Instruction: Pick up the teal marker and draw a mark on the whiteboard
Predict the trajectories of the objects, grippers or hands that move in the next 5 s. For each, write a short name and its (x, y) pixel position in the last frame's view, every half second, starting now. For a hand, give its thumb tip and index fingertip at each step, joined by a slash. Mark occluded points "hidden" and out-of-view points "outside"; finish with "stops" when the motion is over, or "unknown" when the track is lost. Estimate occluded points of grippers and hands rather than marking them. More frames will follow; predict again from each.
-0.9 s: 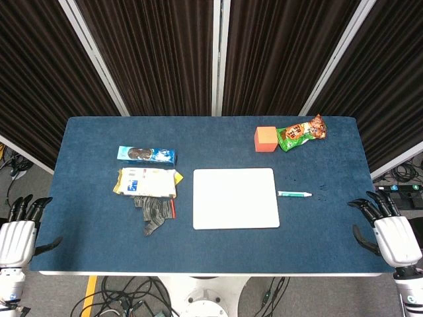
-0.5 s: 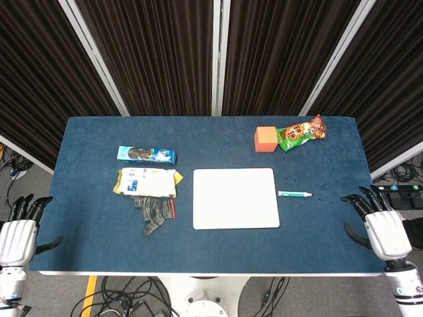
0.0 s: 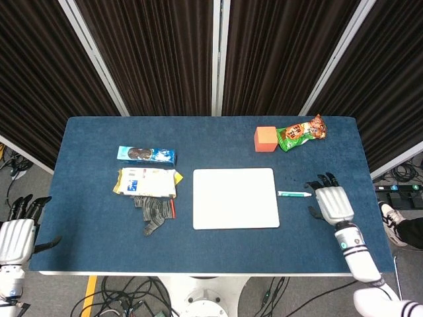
teal marker: (295, 194) (295, 194) (295, 194) (278, 194) (246, 189) (221, 184) (216, 184) (218, 187) (215, 189) (223, 189) (252, 184)
left robot hand: (61, 236)/(52, 197) (57, 240)/(47, 199) (57, 240)/(47, 199) (55, 242)/(46, 201) (54, 242)/(43, 202) (53, 243)/(42, 203) (52, 244)/(41, 204) (53, 244)/(42, 204) (53, 246)/(41, 205) (53, 246)/(42, 205) (56, 245)/(46, 205)
right robot hand: (309, 207)/(305, 186) (290, 199)/(285, 179) (288, 199)/(283, 182) (271, 197)/(267, 186) (241, 190)/(240, 184) (219, 185)/(219, 179) (215, 185)/(214, 179) (217, 188)/(217, 182) (213, 189)/(213, 184) (220, 189)/(220, 184) (245, 187)/(243, 180)

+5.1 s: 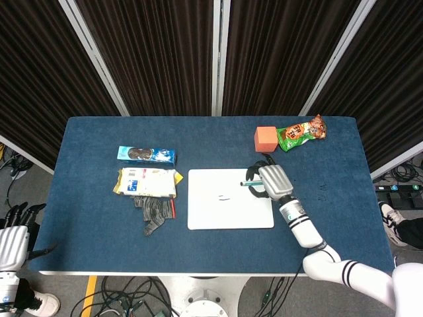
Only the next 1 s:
teal marker: (258, 183) hidden (292, 194)
right robot hand: (250, 187)/(247, 180) (280, 194)/(276, 182) (284, 195)/(276, 176)

